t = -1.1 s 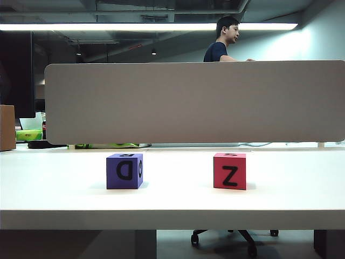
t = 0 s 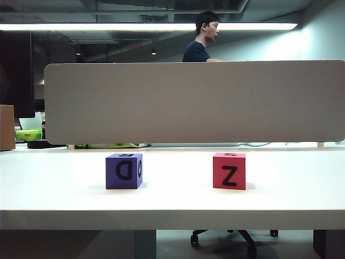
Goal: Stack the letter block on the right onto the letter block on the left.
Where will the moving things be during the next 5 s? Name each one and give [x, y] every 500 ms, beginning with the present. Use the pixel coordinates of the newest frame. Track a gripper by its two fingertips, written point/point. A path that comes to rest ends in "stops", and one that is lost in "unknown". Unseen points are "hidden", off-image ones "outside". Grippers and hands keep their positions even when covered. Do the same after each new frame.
red letter block: [230, 171] [230, 171] [230, 171] [230, 171] [228, 171] [191, 138] [141, 102] [128, 128] [132, 135] [130, 139] [129, 141]
robot's left gripper: outside outside [9, 62]/[9, 62] [10, 61]/[10, 61] [10, 61]/[10, 61] [10, 61]/[10, 61] [10, 61]/[10, 61] outside outside outside outside
robot's right gripper: outside [272, 65]/[283, 71] [217, 124]/[255, 129] [203, 130]/[245, 143] [207, 160]/[254, 172] [214, 156]/[236, 162] [121, 97]/[143, 107] [117, 120]/[139, 128] [122, 125]/[144, 132] [107, 120]/[147, 134] [161, 58]/[161, 58]

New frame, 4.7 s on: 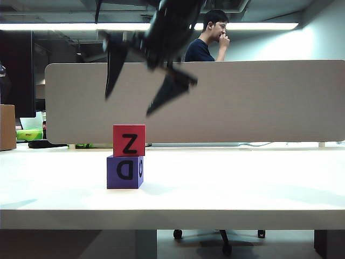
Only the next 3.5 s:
robot's right gripper: [107, 94]/[148, 111] [154, 6]/[155, 7] outside outside outside outside outside outside

